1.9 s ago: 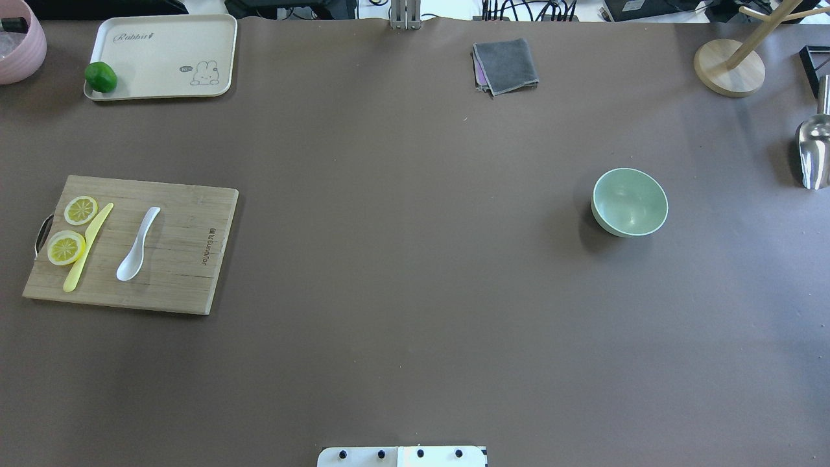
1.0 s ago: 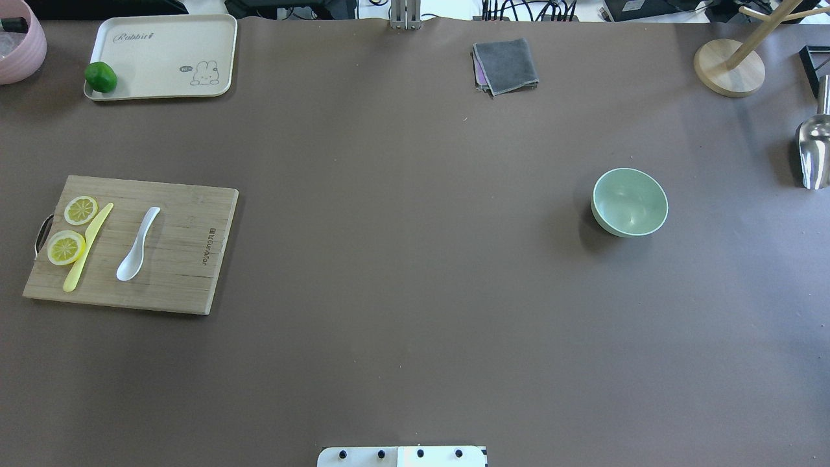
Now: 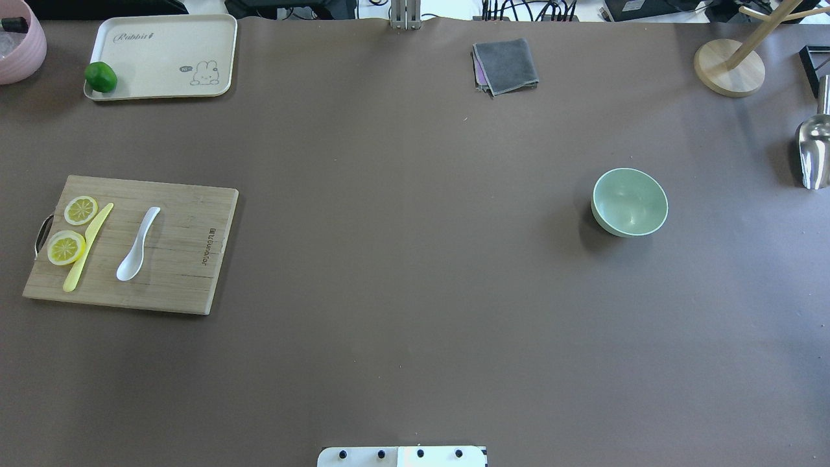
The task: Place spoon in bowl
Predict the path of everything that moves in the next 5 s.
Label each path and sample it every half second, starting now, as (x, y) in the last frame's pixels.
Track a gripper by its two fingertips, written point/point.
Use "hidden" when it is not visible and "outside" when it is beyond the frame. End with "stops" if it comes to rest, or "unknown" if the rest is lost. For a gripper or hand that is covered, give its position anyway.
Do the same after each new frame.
light green bowl: (629, 202) (629, 202) (629, 202) (629, 202) (629, 202) (629, 202) (629, 202) (624, 202) (593, 207) (531, 223) (469, 239)
robot's left gripper: outside outside outside outside (10, 187)/(64, 184) (41, 197)/(93, 195) (51, 204)/(102, 202) (67, 220)/(116, 216) (96, 246)/(136, 242) (99, 250)/(129, 251) (114, 239)/(142, 241)
robot's right gripper: outside outside (822, 186)/outside (709, 193)/(757, 190) (662, 192)/(708, 190) (651, 204)/(695, 201) (650, 213)/(683, 210) (660, 213)/(662, 212) (619, 195)/(621, 195) (527, 206)/(530, 207) (478, 245)/(480, 245)

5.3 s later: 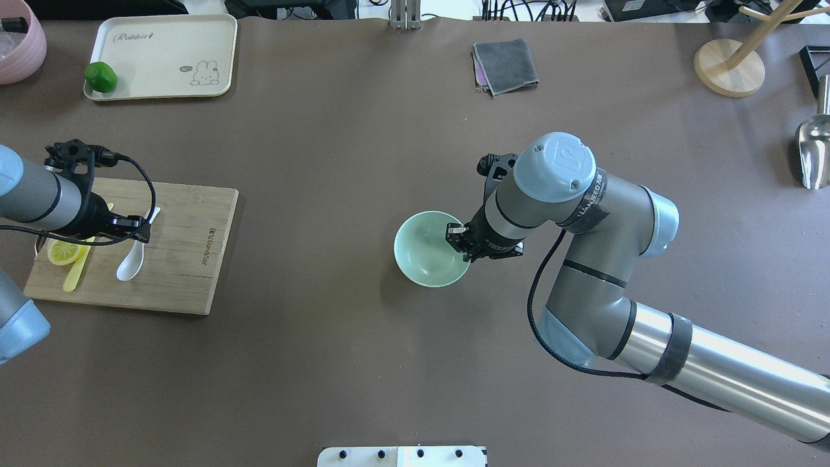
white soup spoon: (136, 248) (137, 247) (137, 247) (153, 241) (208, 222) (286, 218) (377, 223) (425, 233) (427, 243) stops
robot's left gripper: (119, 237)/(147, 240) (126, 237)/(151, 239) (136, 237)/(146, 237) (143, 234)/(151, 234) (215, 201)/(223, 201) (328, 199)/(337, 196) (400, 197)/(408, 194) (387, 205)/(411, 197) (241, 181)/(289, 174) (24, 140)/(70, 149) outside
robot's right gripper: (466, 258)/(469, 258) (462, 264)/(464, 264) (462, 264)/(464, 265) (457, 260)/(467, 262) (469, 214)/(514, 224) (563, 177)/(609, 181) (608, 171)/(653, 171) (615, 168)/(661, 169) (652, 147)/(698, 146) (757, 124)/(805, 114) outside

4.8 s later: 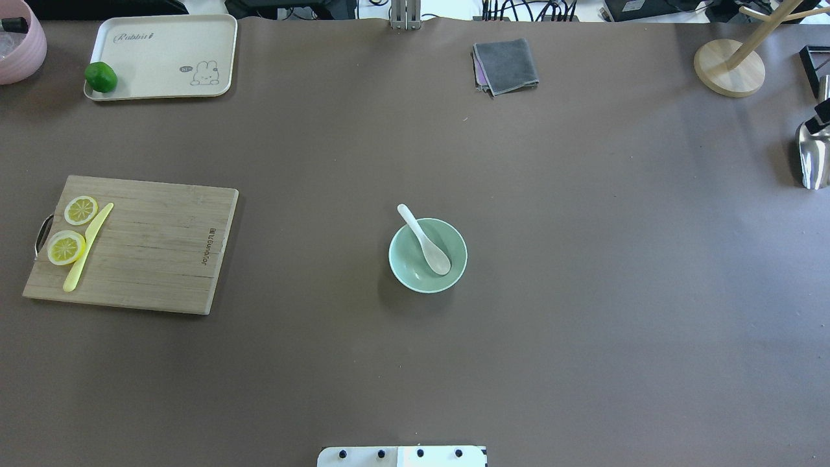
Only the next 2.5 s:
robot's right gripper: (808, 129)/outside outside outside outside outside outside

